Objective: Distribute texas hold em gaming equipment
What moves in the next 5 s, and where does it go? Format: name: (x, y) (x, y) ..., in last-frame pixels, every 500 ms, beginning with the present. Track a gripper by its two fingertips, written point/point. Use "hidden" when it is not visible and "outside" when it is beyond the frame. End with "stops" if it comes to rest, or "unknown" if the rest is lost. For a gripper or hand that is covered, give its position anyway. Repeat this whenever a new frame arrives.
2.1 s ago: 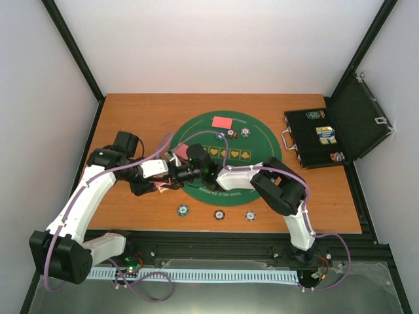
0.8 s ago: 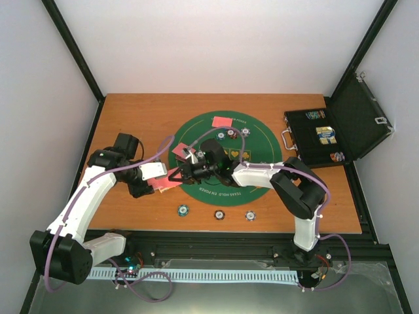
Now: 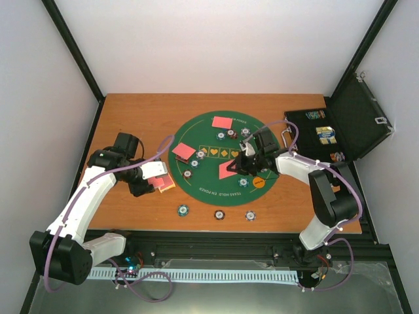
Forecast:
red-backed playing card: (156, 180) (156, 180) (156, 180) (156, 180) (156, 180) (156, 180) (156, 180) (157, 181) (159, 181) (161, 181) (171, 173)
robot's right gripper: (227, 169)/(227, 169) (230, 171)/(232, 172) (228, 161)/(240, 164) (210, 157)/(224, 160) (170, 177)/(181, 181) (159, 180)/(169, 186) (150, 182)/(159, 188) (150, 183)/(158, 188) (156, 181)/(161, 185) (159, 183)/(163, 184) (170, 177)/(170, 177)

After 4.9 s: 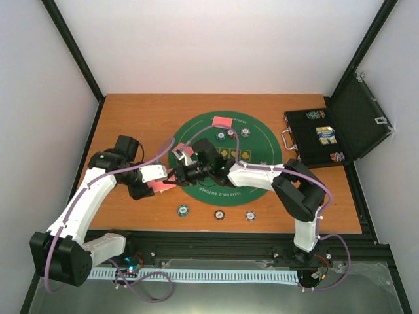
red-backed playing card: (166, 180) (188, 151) (182, 150) stops
robot's right gripper: (164, 181)/(165, 181) (188, 153)/(189, 153) (181, 150)/(182, 150) (184, 147)/(191, 150) (187, 145)/(198, 149) (170, 179)/(181, 182) (158, 183)/(168, 186) (146, 185)/(155, 188) (143, 185)/(151, 188) (150, 182)/(157, 185) (156, 180)/(161, 182)

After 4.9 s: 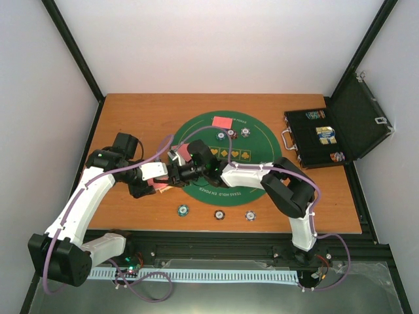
red-backed playing card: (160, 180) (168, 178) (179, 170) (209, 132) (222, 120) (221, 122) stops
robot's right gripper: (155, 181)/(160, 183) (160, 180)/(165, 182) (177, 173)/(178, 173) (213, 121)/(213, 121) (218, 118)/(219, 120) (222, 123)/(229, 127) (226, 112)/(238, 118) (196, 169)/(208, 173) (171, 181)/(181, 183) (162, 181)/(171, 184) (158, 183)/(166, 186)

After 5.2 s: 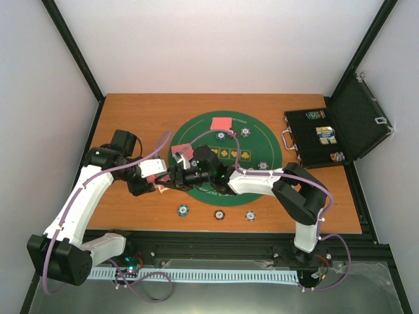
red-backed playing card: (155, 179) (156, 179) (159, 179) (164, 179) (179, 179) (220, 170) (229, 171) stops
robot's right gripper: (155, 182)/(164, 185) (145, 182)/(153, 186) (151, 181)/(157, 185) (159, 178)/(162, 180) (175, 180)/(175, 180) (220, 167)/(220, 167) (229, 171)/(230, 171) (232, 165)/(242, 167) (222, 161)/(231, 162) (219, 166)/(227, 167) (213, 157)/(221, 158)

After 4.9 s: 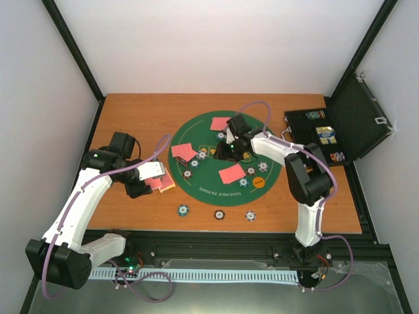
robot's right gripper: (214, 158)/(223, 159) (216, 166)/(224, 167) (220, 171)/(228, 173) (188, 164)/(199, 166) (164, 175)/(174, 178) (152, 180)/(160, 183) (149, 183)/(157, 186) (155, 179)/(162, 182) (157, 177)/(165, 181) (147, 184)/(154, 188) (154, 181)/(159, 184)

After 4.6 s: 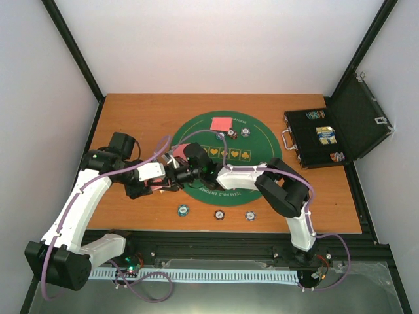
red-backed playing card: (156, 181) (162, 177) (168, 173) (181, 164) (210, 143) hidden hidden (212, 156) stops
robot's right gripper: (149, 183)/(155, 187) (156, 180)/(162, 183) (162, 178)/(164, 179) (188, 163)/(189, 163) (216, 142)/(216, 142) (219, 145)/(220, 145) (214, 151)/(215, 148) (214, 170)/(220, 159) (213, 156)/(229, 150) (208, 161)/(225, 160) (211, 161)/(226, 163)

